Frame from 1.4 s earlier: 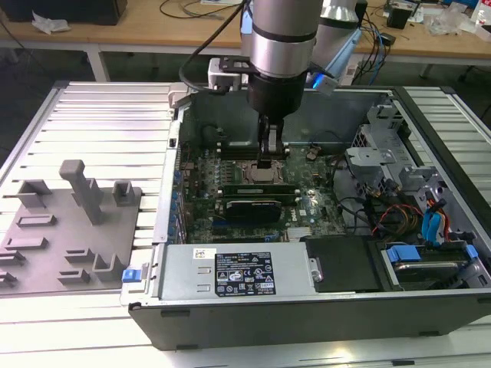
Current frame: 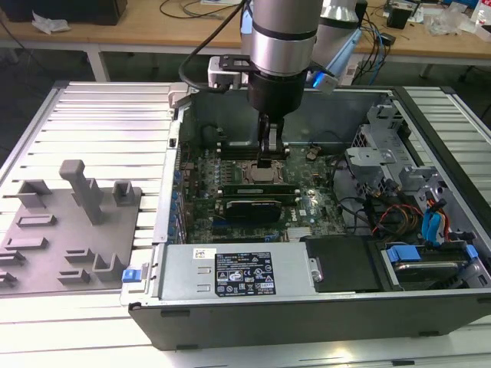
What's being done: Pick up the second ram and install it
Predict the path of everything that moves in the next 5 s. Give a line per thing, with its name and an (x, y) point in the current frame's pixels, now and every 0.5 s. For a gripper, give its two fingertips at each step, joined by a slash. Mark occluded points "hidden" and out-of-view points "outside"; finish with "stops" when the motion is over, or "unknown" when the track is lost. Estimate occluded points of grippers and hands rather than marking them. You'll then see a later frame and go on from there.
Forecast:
gripper: (257, 169)/(257, 169) (270, 170)/(270, 170) (281, 175)/(281, 175) (285, 182)/(285, 183) (283, 186)/(283, 186) (283, 188)/(283, 188) (283, 188)/(283, 189) (274, 186)/(274, 186) (252, 187)/(252, 187) (239, 188)/(239, 188) (238, 189)/(238, 190)

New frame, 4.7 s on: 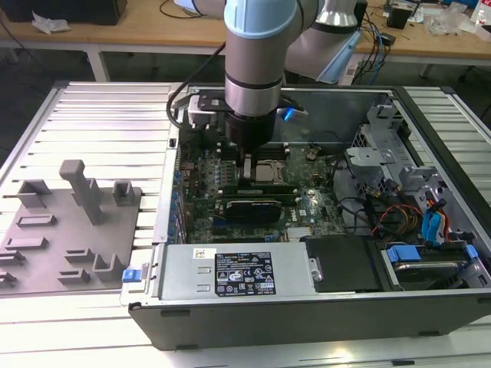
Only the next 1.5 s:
gripper: (238, 189)/(238, 189) (238, 190)/(238, 190) (239, 185)/(239, 185) (247, 181)/(247, 181)

